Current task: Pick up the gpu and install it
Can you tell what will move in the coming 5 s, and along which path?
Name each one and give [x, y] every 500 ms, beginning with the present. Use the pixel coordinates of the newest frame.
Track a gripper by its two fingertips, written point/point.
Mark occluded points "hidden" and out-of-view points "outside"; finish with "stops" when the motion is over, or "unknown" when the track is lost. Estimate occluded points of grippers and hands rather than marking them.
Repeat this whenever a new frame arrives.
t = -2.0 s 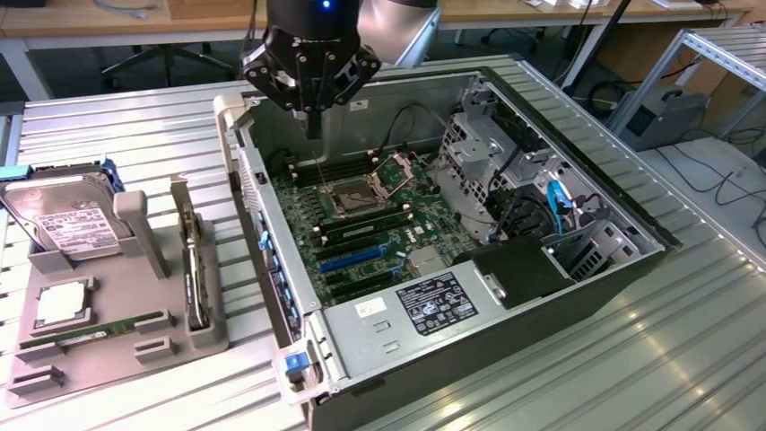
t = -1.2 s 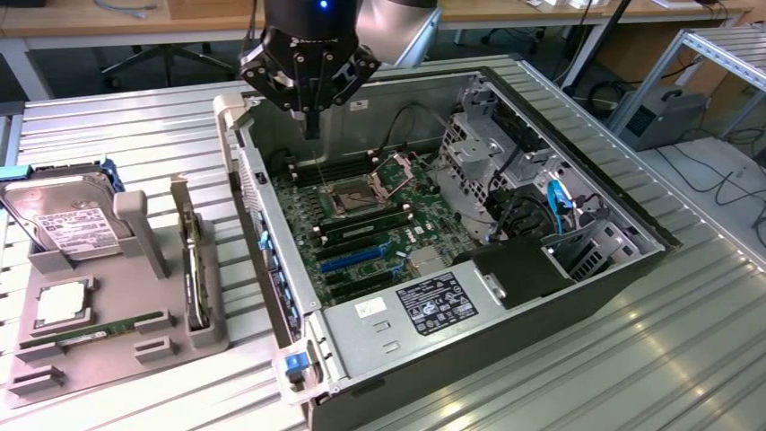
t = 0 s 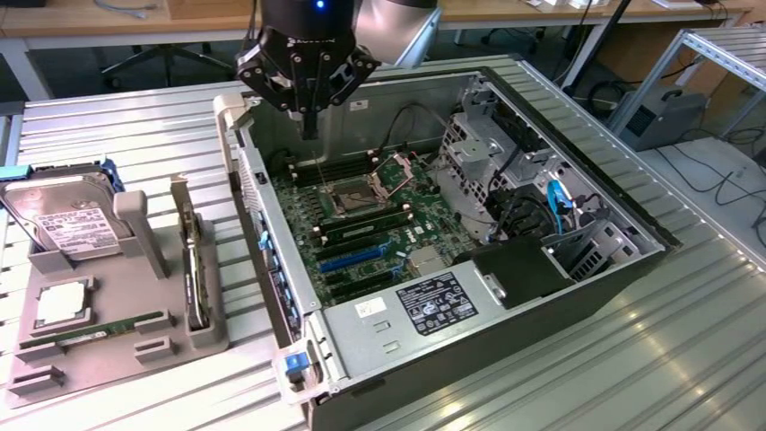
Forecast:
gripper: [308, 133]/[307, 133] [307, 134]/[306, 134] [306, 134]/[305, 134] [304, 134]/[304, 134] [303, 134]/[302, 134] [301, 134]/[300, 135] [299, 135]/[299, 135] [296, 135]/[296, 135] stops

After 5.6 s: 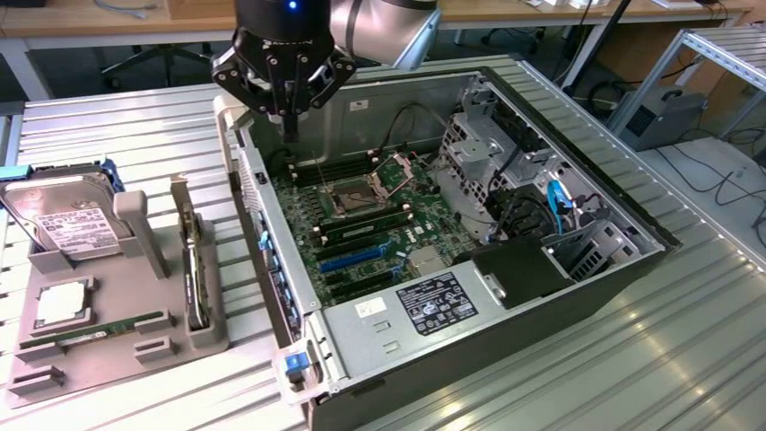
gripper: [290, 136]/[289, 136] [288, 137]/[288, 137] [287, 137]/[286, 137] [285, 137]/[285, 137] [283, 137]/[282, 138] [281, 138]/[281, 138] [279, 138]/[279, 138] [278, 138]/[277, 138] stops

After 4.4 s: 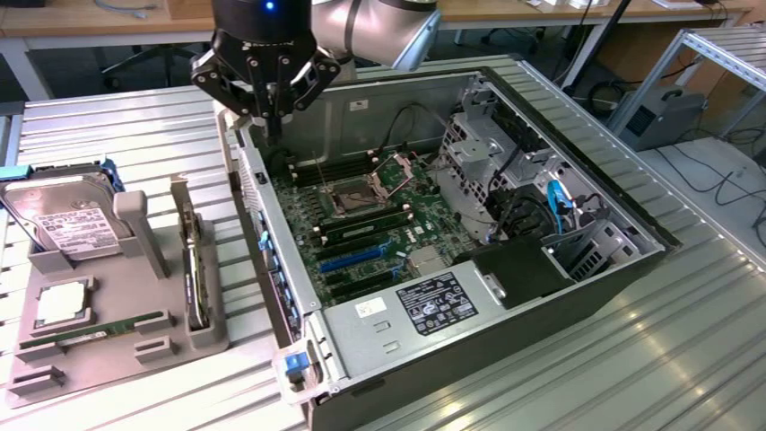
gripper: [274, 139]/[274, 139] [273, 139]/[272, 139] [271, 140]/[271, 140] [269, 140]/[269, 140] [267, 140]/[266, 140] [264, 141]/[264, 141] [263, 141]/[262, 141] [261, 141]/[260, 141] stops

